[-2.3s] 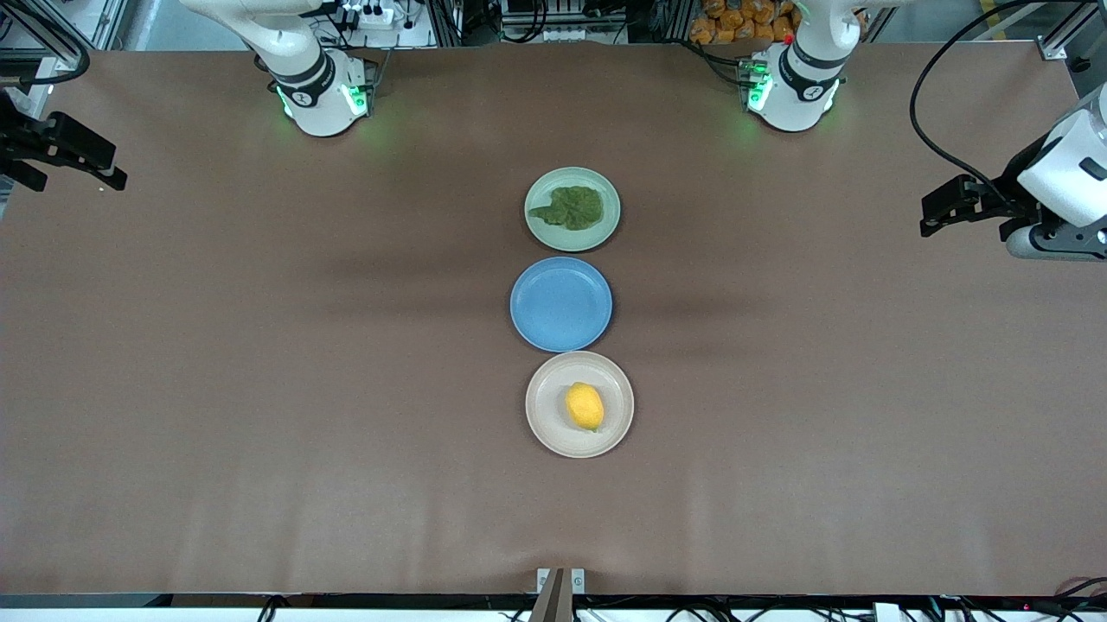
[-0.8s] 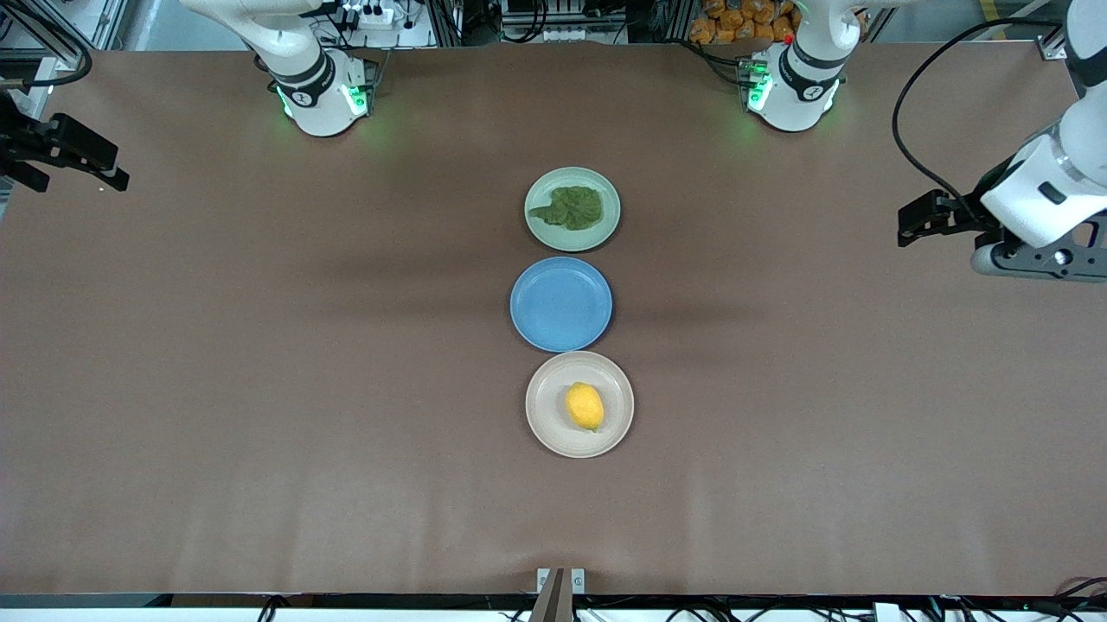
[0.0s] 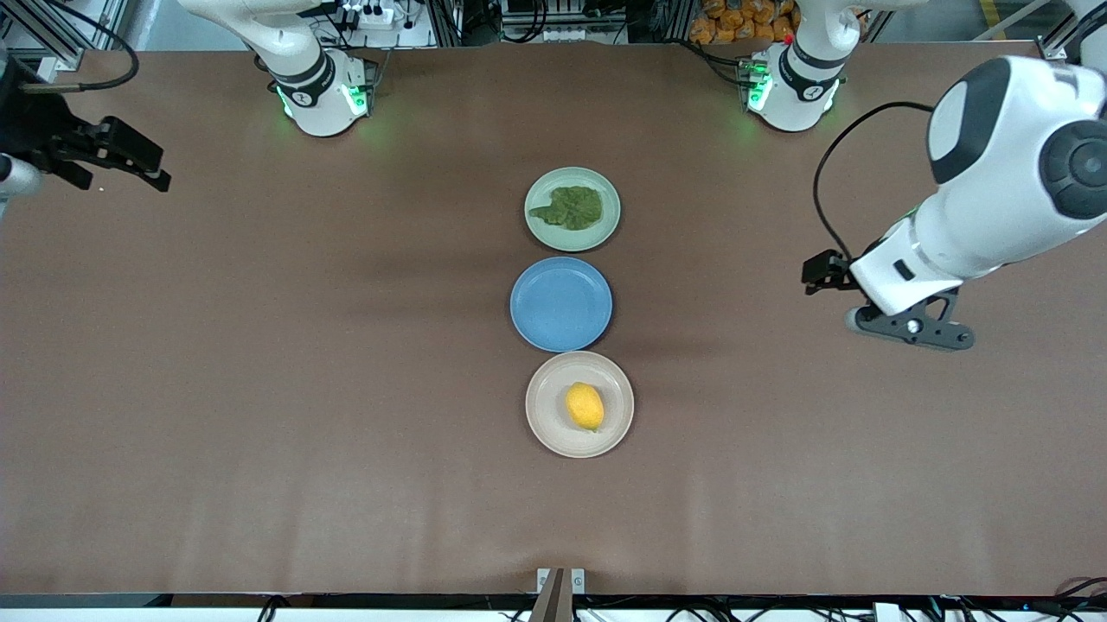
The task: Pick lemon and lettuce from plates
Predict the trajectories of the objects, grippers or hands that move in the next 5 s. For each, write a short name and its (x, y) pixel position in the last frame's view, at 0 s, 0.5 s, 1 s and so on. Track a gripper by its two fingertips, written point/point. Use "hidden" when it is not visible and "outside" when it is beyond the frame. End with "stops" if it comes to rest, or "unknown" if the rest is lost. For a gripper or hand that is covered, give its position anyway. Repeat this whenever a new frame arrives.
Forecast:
robot's left gripper: (809, 290)/(872, 303) (745, 330)/(803, 345) (666, 359)/(720, 371) (606, 380)/(656, 388) (576, 392)/(623, 394) (569, 399)/(615, 398) (561, 401)/(606, 400) (563, 406)/(606, 404) (564, 407)/(607, 405) stops
robot's right gripper: (95, 183)/(166, 185) (181, 181)/(252, 181) (294, 186)/(361, 181) (433, 178)/(491, 174) (483, 190)/(536, 190) (521, 200)/(570, 203) (540, 208)/(584, 211) stops

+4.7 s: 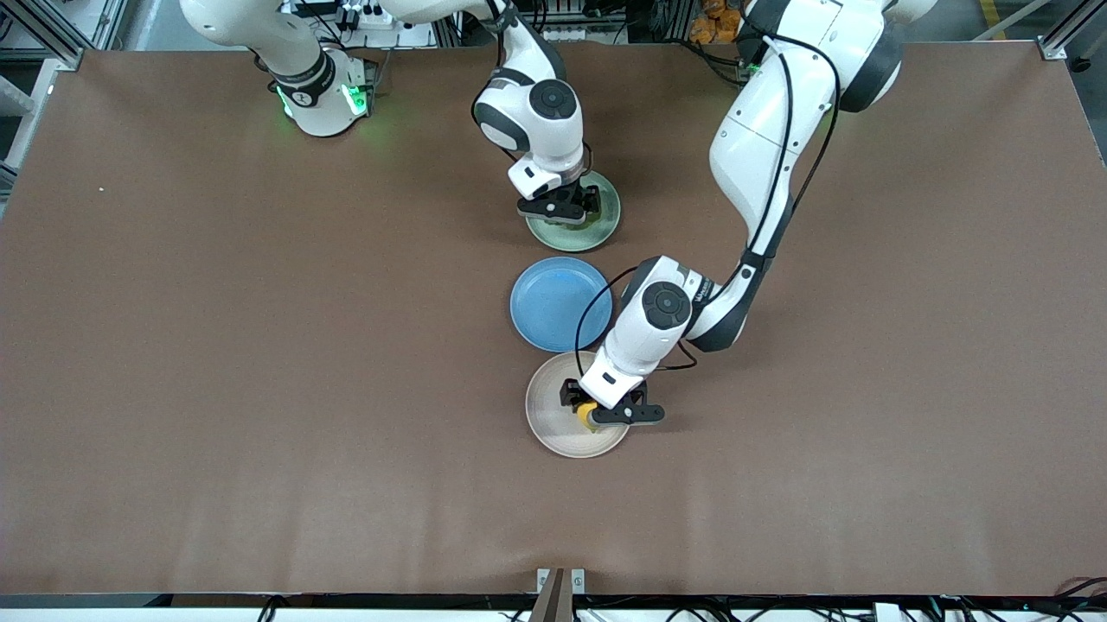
yellow lemon: (592, 406) (596, 406) (617, 404) (674, 396) (752, 388) (795, 392) (800, 398) (794, 399) stops
green lettuce leaf: (569, 207) (569, 207) (570, 207) (572, 207) (574, 209) (562, 224) (504, 276) (415, 323) (327, 348) (251, 355) (250, 358)
robot's left gripper: (570, 409)/(600, 408) (575, 409)/(603, 408) (596, 400)/(627, 397) (652, 394)/(685, 392) (729, 393)/(762, 389) (768, 396)/(801, 391) (774, 402)/(804, 396) (771, 400)/(800, 395) (766, 401)/(794, 396) (763, 407)/(807, 399) (780, 400)/(827, 392)
robot's right gripper: (543, 212)/(583, 217) (544, 211)/(585, 217) (544, 212)/(583, 217) (563, 214)/(572, 215) (577, 211)/(578, 211) (559, 231)/(561, 231) (499, 284)/(501, 285) (412, 331)/(414, 331) (328, 354)/(330, 354) (233, 359)/(235, 359) (235, 363)/(240, 363)

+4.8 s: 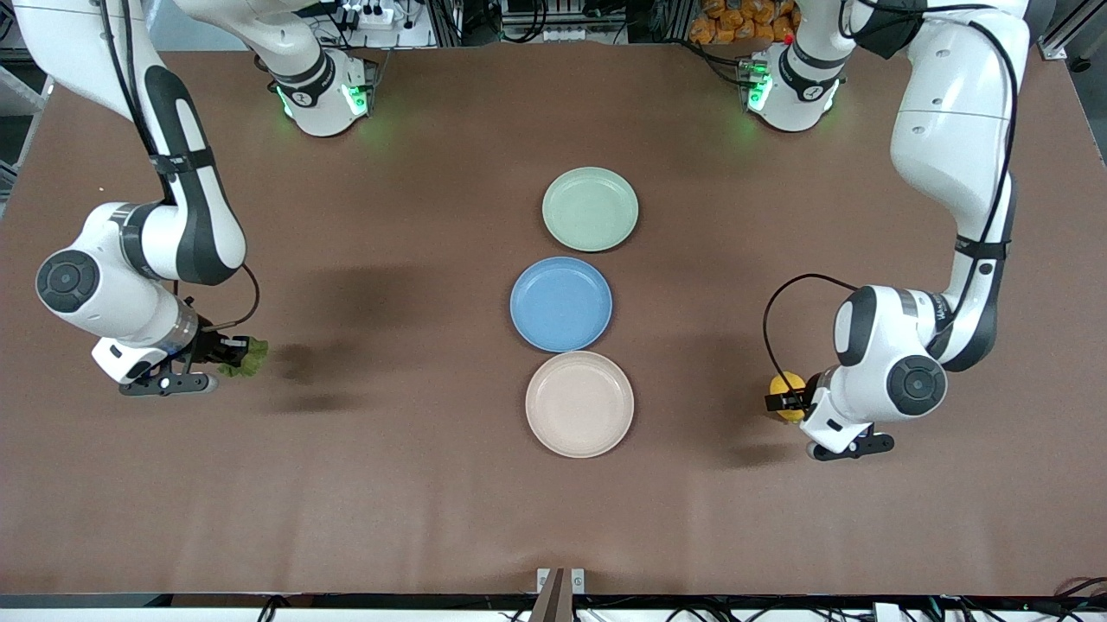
green lettuce leaf: (239, 356) (271, 362) (282, 365) stops
robot's left gripper: (774, 403)/(820, 395) (792, 396)/(841, 387) (803, 394)/(855, 385) (835, 374)/(893, 368) (861, 321)/(926, 317) (885, 266)/(955, 263) (899, 236)/(973, 234) (899, 231)/(973, 231) (898, 241)/(971, 241) stops
robot's right gripper: (233, 362)/(235, 362) (231, 352)/(257, 351) (219, 341)/(267, 338) (227, 310)/(275, 305) (229, 290)/(278, 287) (143, 285)/(200, 285) (48, 265)/(121, 265) (36, 251)/(112, 251) stops

